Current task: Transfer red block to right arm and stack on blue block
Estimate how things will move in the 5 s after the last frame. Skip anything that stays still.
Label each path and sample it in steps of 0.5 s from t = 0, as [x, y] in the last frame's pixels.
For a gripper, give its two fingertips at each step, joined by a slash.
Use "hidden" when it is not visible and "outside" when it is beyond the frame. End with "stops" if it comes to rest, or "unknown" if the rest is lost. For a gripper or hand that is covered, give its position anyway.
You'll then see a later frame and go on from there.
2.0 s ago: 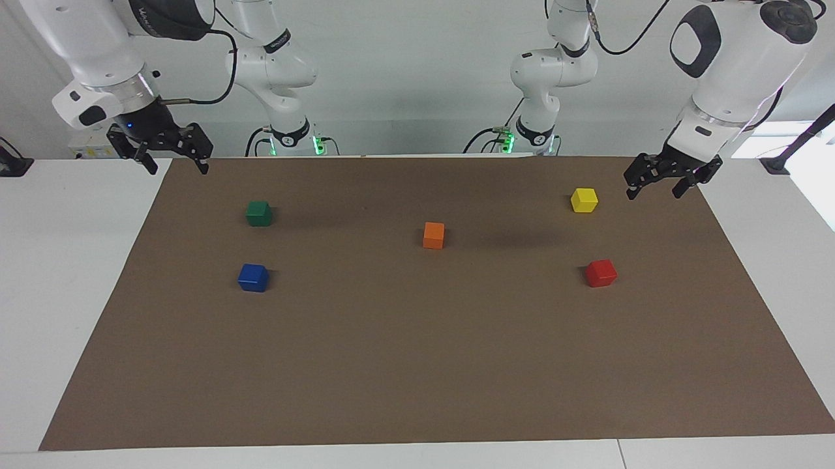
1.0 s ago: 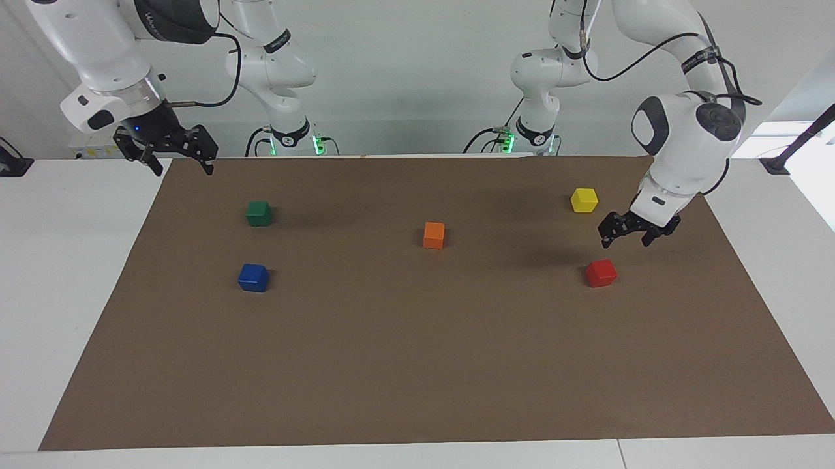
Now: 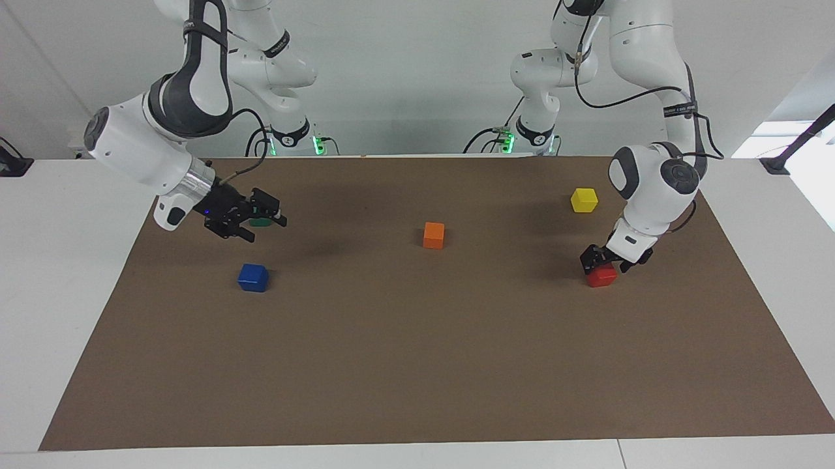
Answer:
red block: [600, 272] [603, 269] [575, 244] [523, 208] [471, 185] [435, 173] [439, 170] [435, 169] stops
robot's left gripper: [587, 273]/[620, 270] [589, 275]/[606, 271] [574, 244]/[589, 233] [515, 211]/[523, 196] [465, 199]/[467, 179] [430, 190]/[426, 171] [437, 184]/[432, 165] [428, 184]/[424, 166] [429, 183]/[424, 165] [443, 183]/[432, 153] [533, 176]/[518, 148]
robot's right gripper: [259, 240]/[288, 225] [296, 253]/[313, 231] [337, 244]/[341, 218] [391, 216]/[382, 190] [416, 191]/[396, 167] [439, 188]/[414, 167] [441, 188]/[414, 166] [448, 183]/[421, 163] [449, 177]/[433, 166] stops

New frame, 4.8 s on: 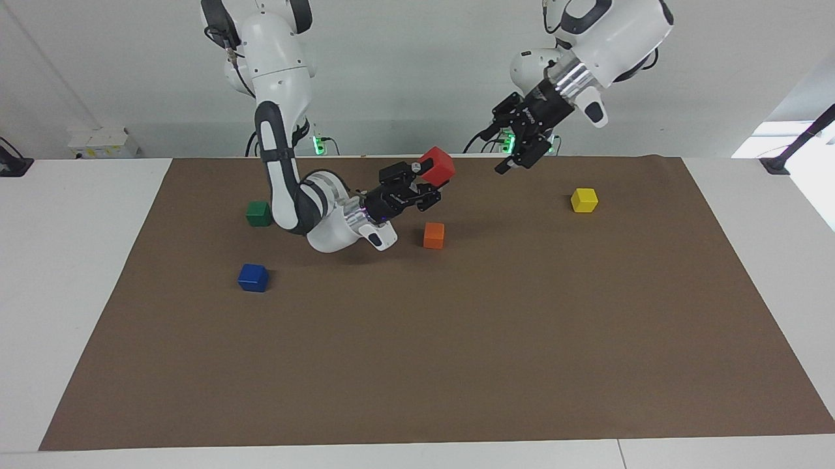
red block: [436, 167] [414, 170] [376, 179] [316, 191] [265, 214] [243, 242] [239, 262] [241, 269] stops
robot's left gripper: [499, 171]/[484, 140] [580, 189]/[573, 165] [619, 208]/[632, 185] [646, 214]/[679, 198] [609, 210]/[647, 200] [615, 207]/[654, 200] [615, 207]/[654, 200] [628, 196]/[671, 192] stops
robot's right gripper: [449, 176]/[434, 162] [426, 183]/[420, 166] [380, 190]/[386, 172] [313, 202]/[329, 190] [247, 225]/[270, 222] [230, 259]/[253, 259] [227, 270]/[250, 272] [229, 274]/[252, 276] [231, 276]/[253, 278] [221, 270]/[259, 275] [201, 252]/[244, 254]

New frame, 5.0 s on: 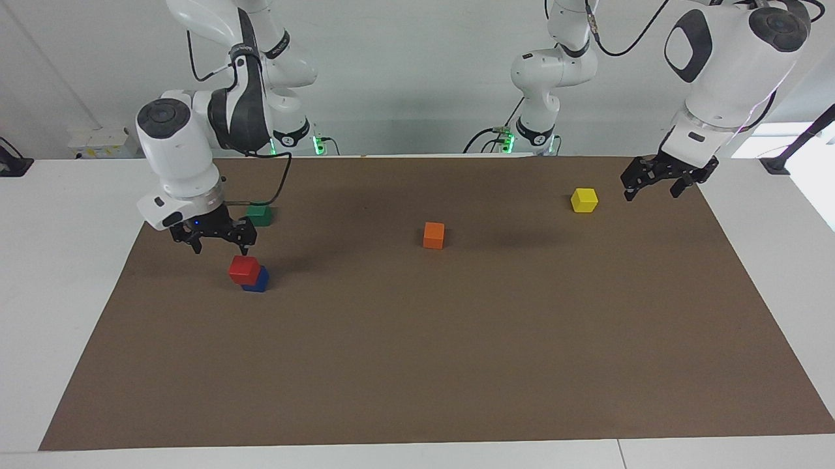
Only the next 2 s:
robot's right gripper: [200, 250]/[243, 253] [187, 203]/[234, 201] [178, 176]/[223, 174] [171, 174]/[218, 173] [167, 174]/[215, 173]

